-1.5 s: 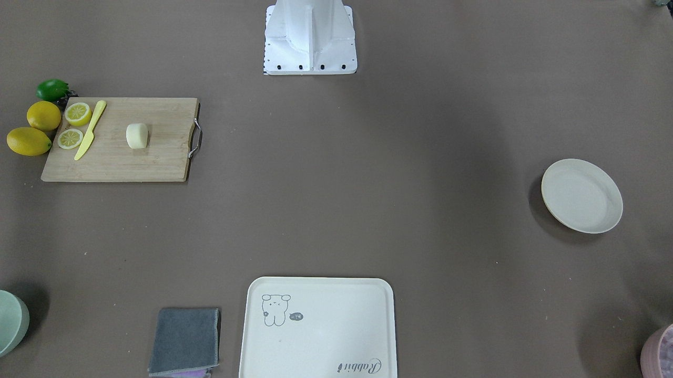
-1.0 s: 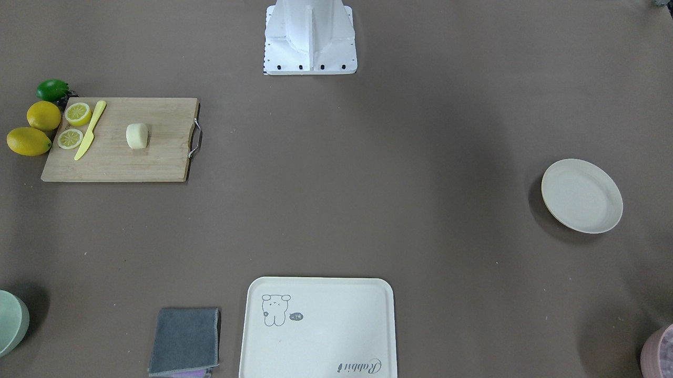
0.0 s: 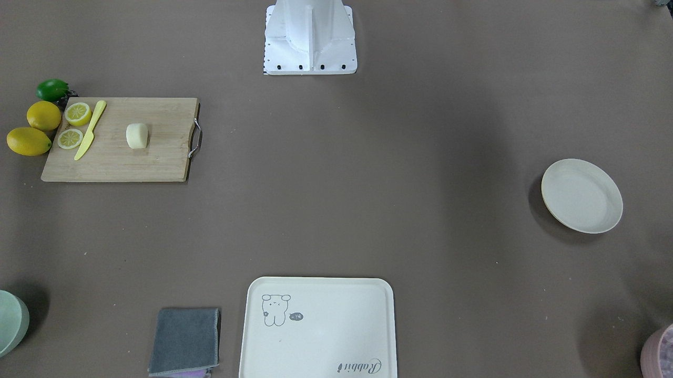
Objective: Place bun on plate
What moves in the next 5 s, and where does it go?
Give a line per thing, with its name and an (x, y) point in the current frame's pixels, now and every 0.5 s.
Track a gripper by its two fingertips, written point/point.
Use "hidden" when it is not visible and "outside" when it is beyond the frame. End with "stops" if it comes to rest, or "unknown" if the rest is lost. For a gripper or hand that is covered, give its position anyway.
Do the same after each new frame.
round cream plate: (582, 196) (582, 196) (582, 196) (582, 196) (582, 196) (582, 196) (582, 196) (575, 197) (567, 198) (559, 198) (433, 185)
robot's left gripper: outside outside outside outside/(654, 197) (654, 206)/(622, 199) (634, 206)/(604, 198) (633, 206)/(605, 200) (621, 206)/(616, 205) (622, 208)/(620, 208) (596, 198)/(595, 198) (479, 183)/(477, 183)

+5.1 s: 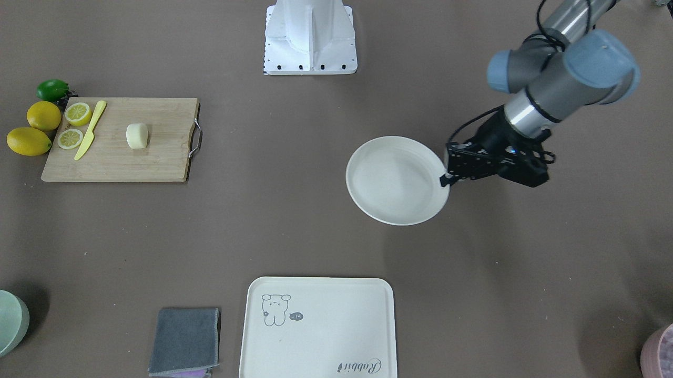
round cream plate: (397, 181) (349, 170) (317, 164) stops
robot's left gripper: (448, 182)/(446, 181) (372, 167)/(371, 167) (357, 161)/(353, 161) (371, 166)/(344, 159) (475, 197)/(437, 186) (639, 207)/(592, 193) outside/(636, 194) outside/(647, 198) stops
robot's right gripper: outside outside outside outside outside (110, 163)/(66, 177) (159, 146)/(119, 156) (168, 136)/(130, 141) (149, 136)/(110, 139) (149, 132)/(110, 135) (153, 131)/(119, 134)

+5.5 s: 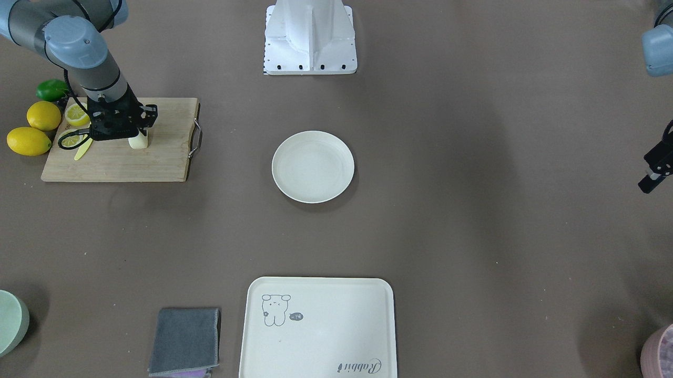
pale steamed bun: (138, 136) (158, 139) (211, 135) (268, 129) (294, 139) (312, 151) (313, 158) (317, 158) (322, 158) stops
robot's left gripper: outside/(643, 189) outside/(624, 187) (647, 200)/(599, 186) (642, 201)/(595, 187) (641, 196)/(594, 183) (641, 195)/(596, 183) (642, 197)/(596, 185) (640, 198)/(594, 185) outside/(664, 205) outside outside
robot's right gripper: (143, 134)/(136, 134) (172, 138)/(165, 139) (240, 138)/(235, 140) (279, 128)/(275, 130) (302, 139)/(298, 141) (318, 146)/(309, 152) (329, 143)/(299, 159) (321, 155)/(286, 172) (257, 191)/(215, 205) (137, 228)/(85, 242) outside

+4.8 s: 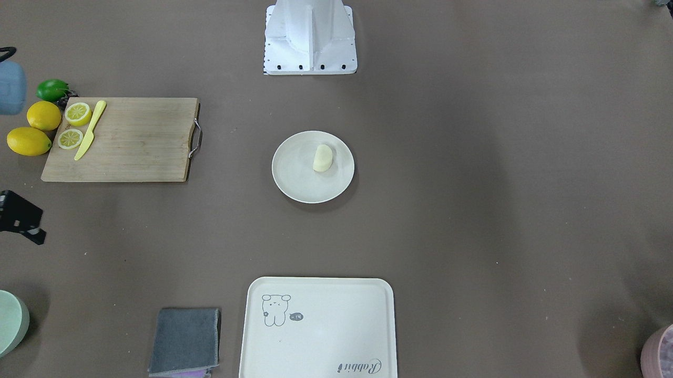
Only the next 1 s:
robot's right gripper: (42, 239)/outside outside outside

